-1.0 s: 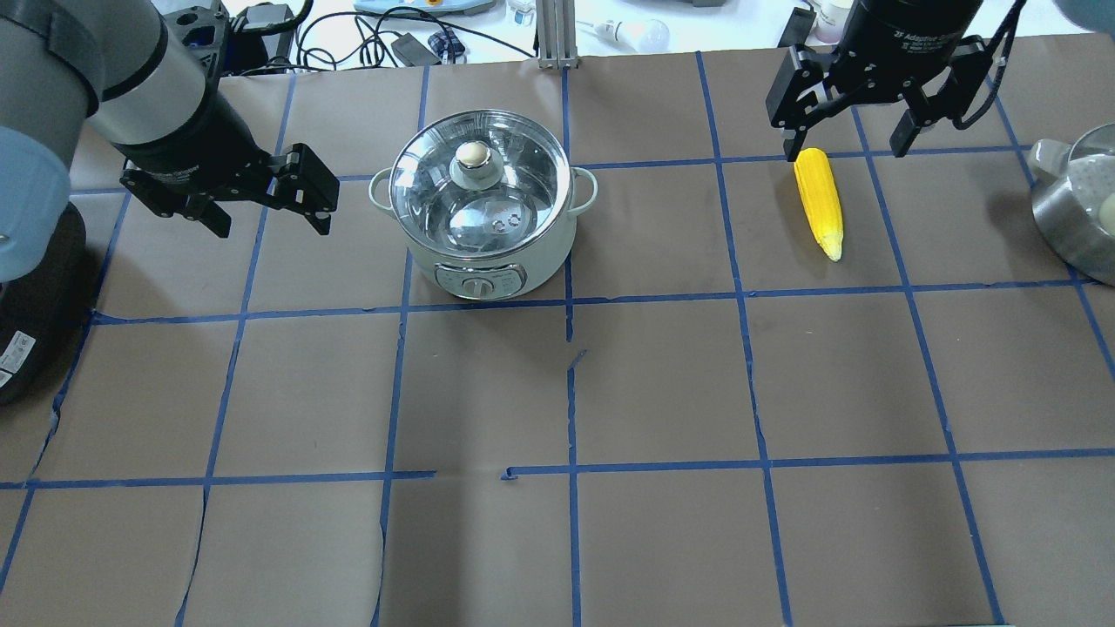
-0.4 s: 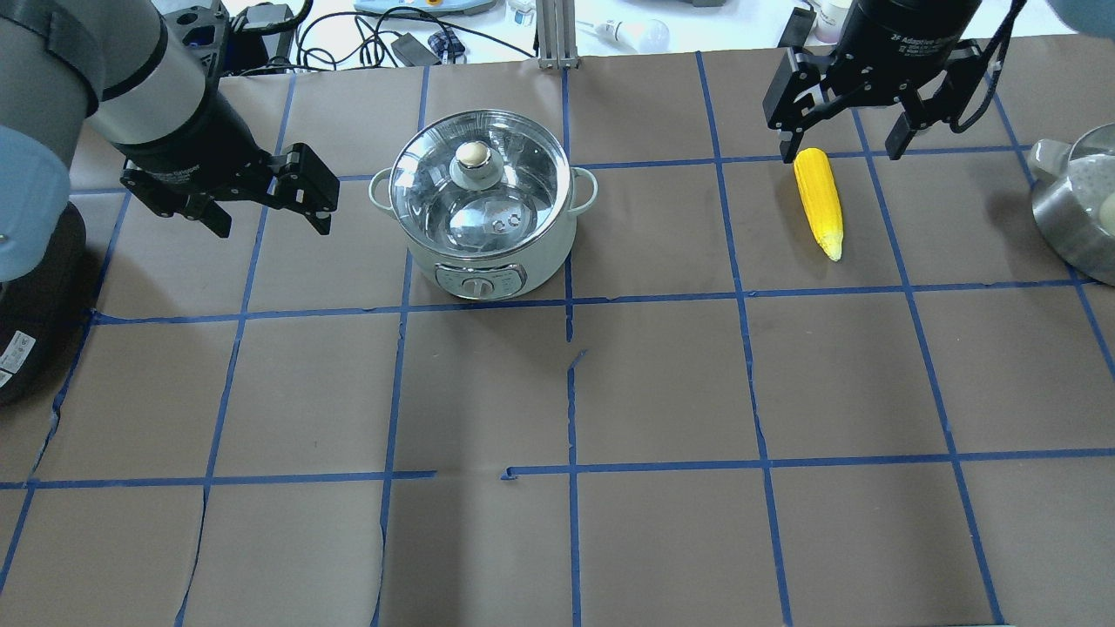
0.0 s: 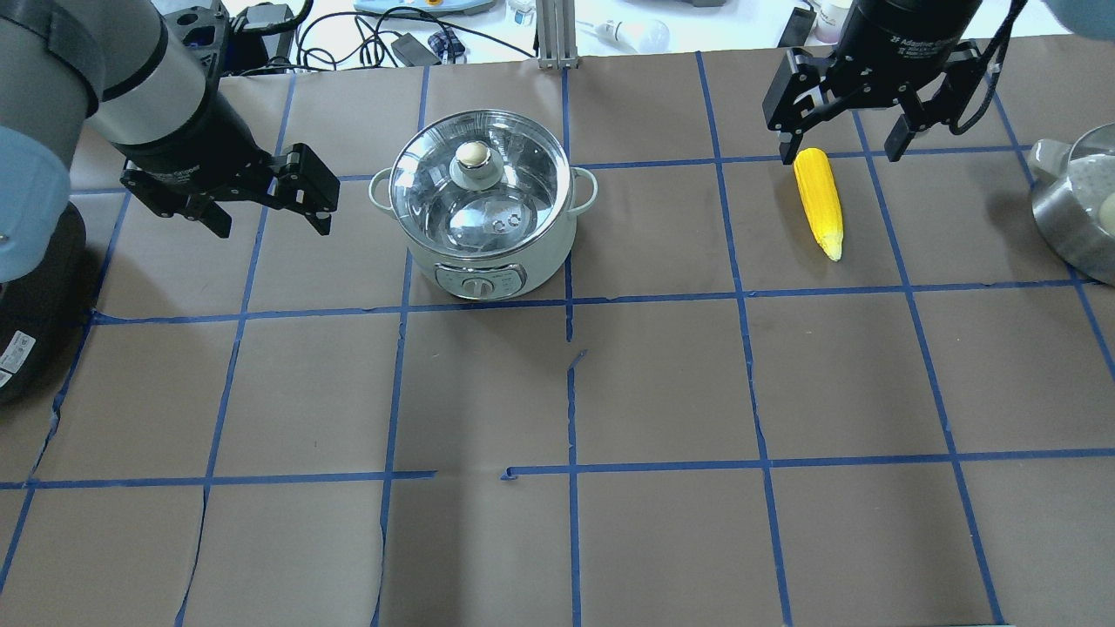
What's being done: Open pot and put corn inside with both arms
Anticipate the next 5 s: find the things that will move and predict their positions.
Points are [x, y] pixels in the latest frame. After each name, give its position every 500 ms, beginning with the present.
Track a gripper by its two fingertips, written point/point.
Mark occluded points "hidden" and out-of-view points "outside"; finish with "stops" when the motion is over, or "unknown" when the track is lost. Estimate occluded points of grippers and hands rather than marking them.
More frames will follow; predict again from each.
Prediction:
glass pot lid: [481, 181] [481, 181] [481, 181] [481, 181] [481, 181] [481, 181] [481, 181] [481, 181] [477, 177] [464, 162] [397, 157]
yellow corn cob: [819, 202] [819, 202] [819, 202] [819, 202] [819, 202] [819, 202] [819, 202] [818, 203] [814, 196] [810, 167] [737, 145]
robot's left gripper: [234, 231]/[325, 228] [233, 230]/[325, 227] [233, 230]/[324, 227] [233, 231]/[324, 228] [249, 212]/[337, 206] [320, 141]/[396, 128] [408, 135]/[476, 128] [437, 150]/[502, 144] [452, 160]/[494, 157] [450, 145]/[486, 143] [368, 120]/[406, 118]
robot's right gripper: [787, 159]/[884, 156] [788, 158]/[885, 156] [789, 159]/[886, 156] [795, 157]/[891, 154] [823, 148]/[911, 151] [812, 183]/[883, 183] [797, 206]/[859, 203] [789, 219]/[847, 211] [796, 217]/[834, 212] [808, 185]/[834, 182] [732, 146]/[760, 145]

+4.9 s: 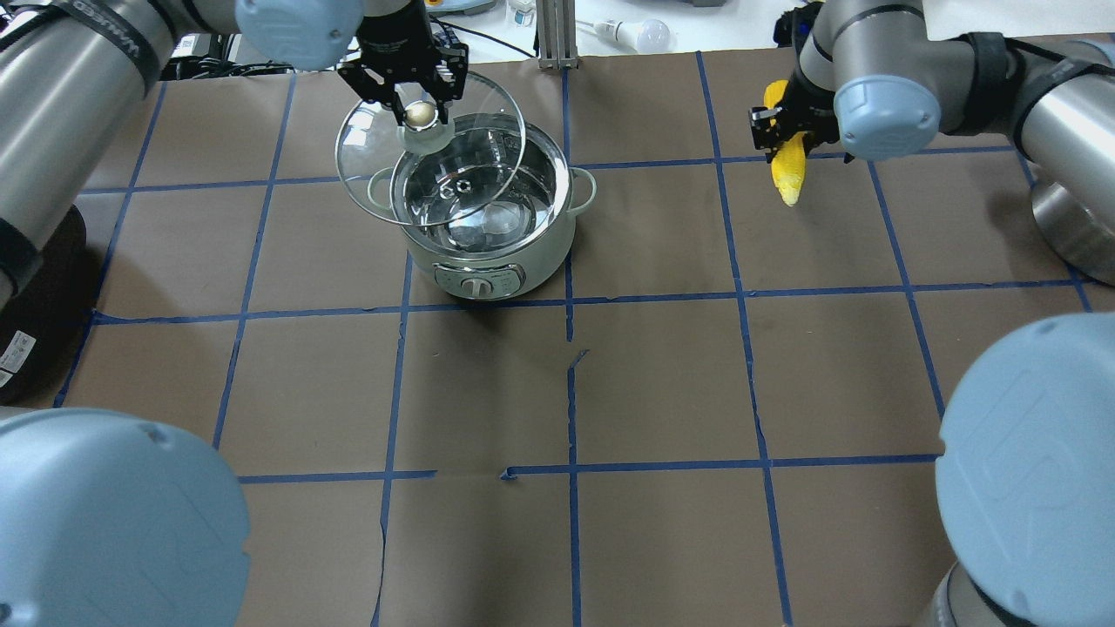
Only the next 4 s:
glass pot lid: [430, 148] [313, 181] [248, 223] [242, 268] [246, 310] stops
yellow corn cob: [784, 143] [618, 149] [491, 181] [458, 205] [462, 209] stops
robot's left gripper: [402, 122]/[440, 120] [279, 139]/[317, 140] [216, 197]/[251, 201] [222, 245]/[255, 248] [221, 286]/[253, 289] [221, 286]/[253, 289] [213, 283]/[250, 286] [183, 261]/[246, 267] [168, 194]/[244, 196]
robot's right gripper: [768, 158]/[796, 156] [617, 135]/[642, 135] [472, 181]/[497, 179] [449, 207]/[474, 205] [433, 200]/[496, 194] [509, 145]/[583, 142] [652, 129]/[735, 129] [760, 161]/[850, 160] [774, 174]/[868, 173]

